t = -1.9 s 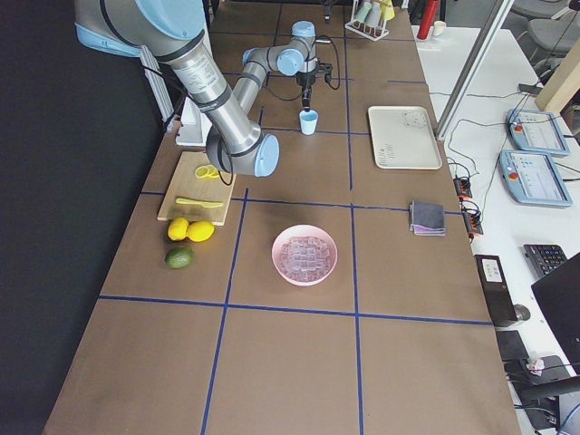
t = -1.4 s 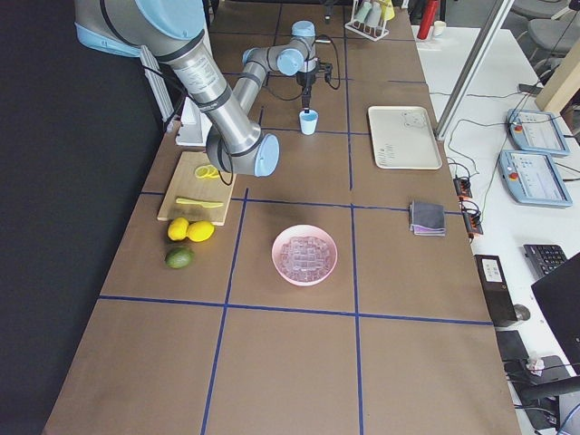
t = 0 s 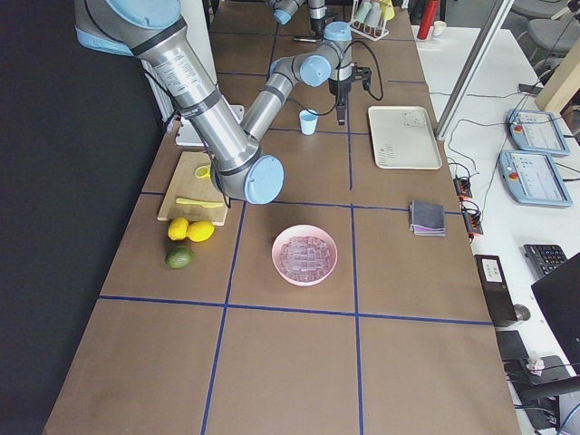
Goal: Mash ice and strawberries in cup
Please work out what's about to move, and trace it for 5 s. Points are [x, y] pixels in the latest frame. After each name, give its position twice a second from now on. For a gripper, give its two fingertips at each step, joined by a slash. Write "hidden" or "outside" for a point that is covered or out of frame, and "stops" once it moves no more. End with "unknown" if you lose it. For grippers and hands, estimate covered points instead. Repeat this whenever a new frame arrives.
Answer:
small red strawberry: hidden hidden hidden hidden hidden hidden [315, 63] [313, 79] [310, 97] hidden hidden
robot's left gripper: [318, 47]/[318, 55] [316, 53]/[316, 60] [314, 55]/[313, 63] [313, 56]/[312, 63] [313, 60]/[312, 63] [312, 56]/[312, 59] [315, 62]/[316, 65] [318, 89]/[319, 92] [309, 103]/[311, 106] [310, 106]/[311, 109] [309, 103]/[312, 111]
robot's right gripper: [341, 108]/[341, 124] [351, 110]/[352, 128] [351, 110]/[352, 129] [352, 112]/[353, 131] [354, 116]/[355, 135] [358, 140]/[362, 160] [350, 199]/[358, 224] [337, 239]/[343, 269] [335, 244]/[341, 275] stops

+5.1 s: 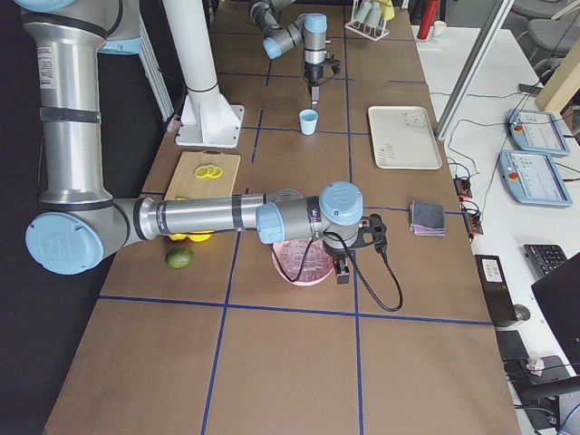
robot's left gripper: [309, 102]/[312, 111] [315, 93]/[317, 103] [323, 70]/[323, 80] [327, 44]/[324, 54] [322, 22]/[319, 32] [317, 22]/[314, 31] [318, 28]/[318, 37] [319, 33]/[319, 42] [317, 36]/[318, 44] [317, 38]/[317, 45] [316, 42]/[316, 44]
robot's right gripper: [335, 245]/[340, 276] [331, 256]/[337, 287] [329, 275]/[335, 308] [324, 283]/[328, 317] stops

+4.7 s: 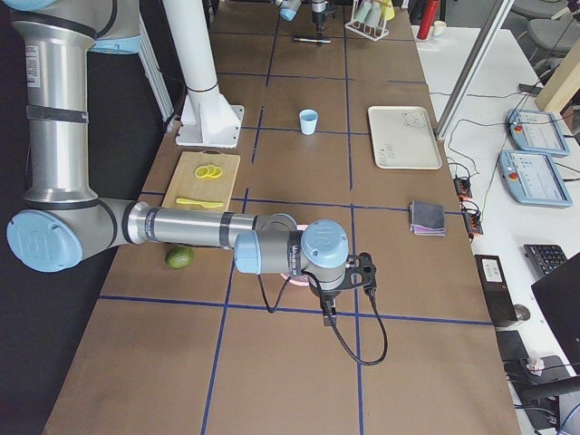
metal muddler with black tip: [312, 40] [313, 39] [319, 37] [328, 34] [334, 32] [327, 37] [321, 47] [320, 54] [322, 66] [323, 78] [321, 84]
robot's left gripper: [317, 39]/[317, 45] [317, 41]/[317, 44] [326, 36]/[326, 39] [346, 25]/[345, 27] [345, 28]/[343, 31] [336, 26]/[333, 29] [328, 40]/[324, 43] [327, 46]/[323, 48] [328, 62]/[324, 64] [330, 71]/[326, 74] [329, 77]/[325, 80]

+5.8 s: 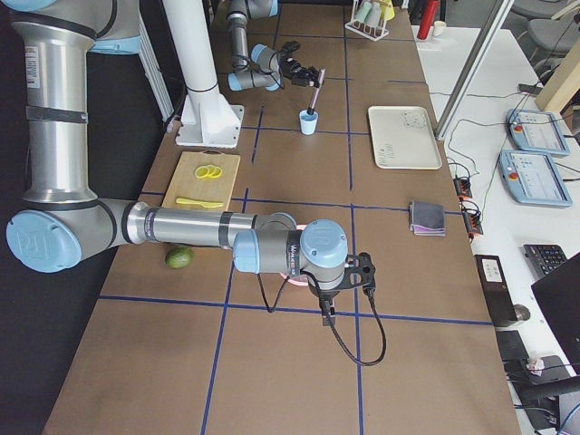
metal muddler with black tip: [316, 92] [315, 95] [313, 98] [312, 101] [313, 99] [314, 93] [321, 82] [331, 70] [340, 57] [343, 47] [339, 39]
robot's left gripper: [323, 85]/[319, 87] [321, 88]/[317, 90] [319, 92]/[316, 95] [318, 95]/[314, 97] [318, 95]/[314, 97] [320, 88]/[316, 91] [326, 63]/[322, 66] [339, 54]/[335, 55] [352, 50]/[349, 50] [352, 46]/[351, 46] [343, 35]/[343, 36]

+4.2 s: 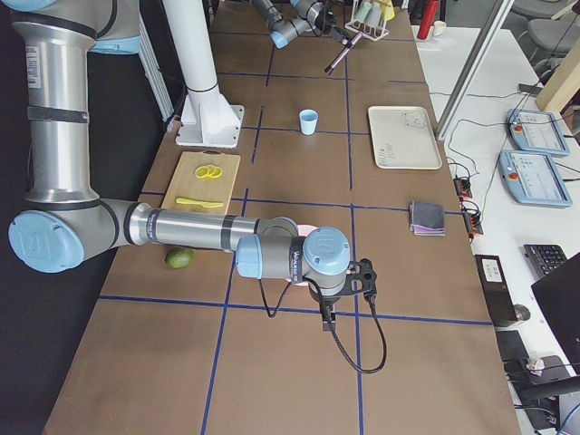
metal muddler with black tip: [343, 53] [342, 44] [336, 37] [326, 33] [317, 30] [316, 34] [314, 38] stops
robot's left gripper: [353, 50]/[351, 50] [351, 42]/[350, 42] [339, 33]/[339, 34] [329, 33]/[329, 34] [322, 31]/[322, 33] [322, 33]/[321, 35] [320, 36]/[320, 38] [319, 31]/[318, 37] [317, 31]/[315, 37] [322, 17]/[318, 23] outside/[318, 2]

